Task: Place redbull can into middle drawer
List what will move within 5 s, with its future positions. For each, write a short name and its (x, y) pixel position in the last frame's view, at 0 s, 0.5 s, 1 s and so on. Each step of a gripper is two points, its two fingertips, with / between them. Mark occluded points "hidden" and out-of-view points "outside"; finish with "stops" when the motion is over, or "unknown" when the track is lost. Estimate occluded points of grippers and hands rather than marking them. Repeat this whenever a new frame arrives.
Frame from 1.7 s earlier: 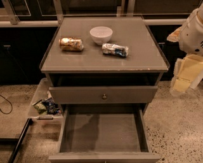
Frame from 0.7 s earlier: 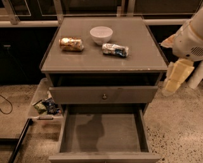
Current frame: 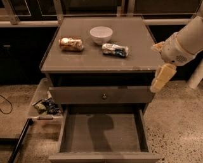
robot gripper with yellow fingers: (153, 90)/(151, 48) (147, 88)/(148, 48) (144, 84)/(145, 46) (139, 78)/(142, 41) (131, 67)/(136, 33) (124, 61)/(131, 30) (118, 58)/(125, 30) (116, 58)/(124, 32) (115, 58)/(124, 35) (115, 55)/(120, 39) (115, 52)/(117, 43)

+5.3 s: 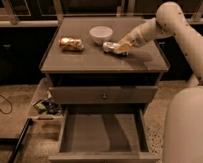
silver and blue Red Bull can: (115, 49) (115, 48) (115, 48) (118, 48) (124, 48) (132, 59) (139, 76) (138, 88) (133, 96) (127, 108) (122, 116)
robot gripper with yellow fingers: (115, 52)/(117, 43) (115, 51)/(118, 43) (116, 51)/(117, 43) (119, 51)/(120, 42) (125, 52)/(126, 41) (133, 63)/(134, 52) (140, 82)/(141, 69) (138, 93)/(139, 81) (134, 101)/(135, 91) (128, 112)/(129, 102) (122, 120)/(124, 110)

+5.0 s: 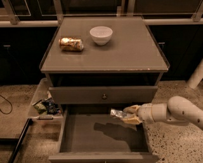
silver and blue Red Bull can: (122, 116) (119, 119) (118, 121) (116, 124) (115, 125) (114, 126) stops
robot gripper with yellow fingers: (122, 120)/(124, 110) (120, 124)/(121, 115) (118, 126)/(119, 117) (116, 128)/(119, 119) (115, 129)/(117, 121) (114, 130)/(116, 121) (114, 130)/(116, 121) (114, 132)/(118, 120) (115, 136)/(123, 113) (119, 140)/(129, 109) (128, 142)/(139, 107)

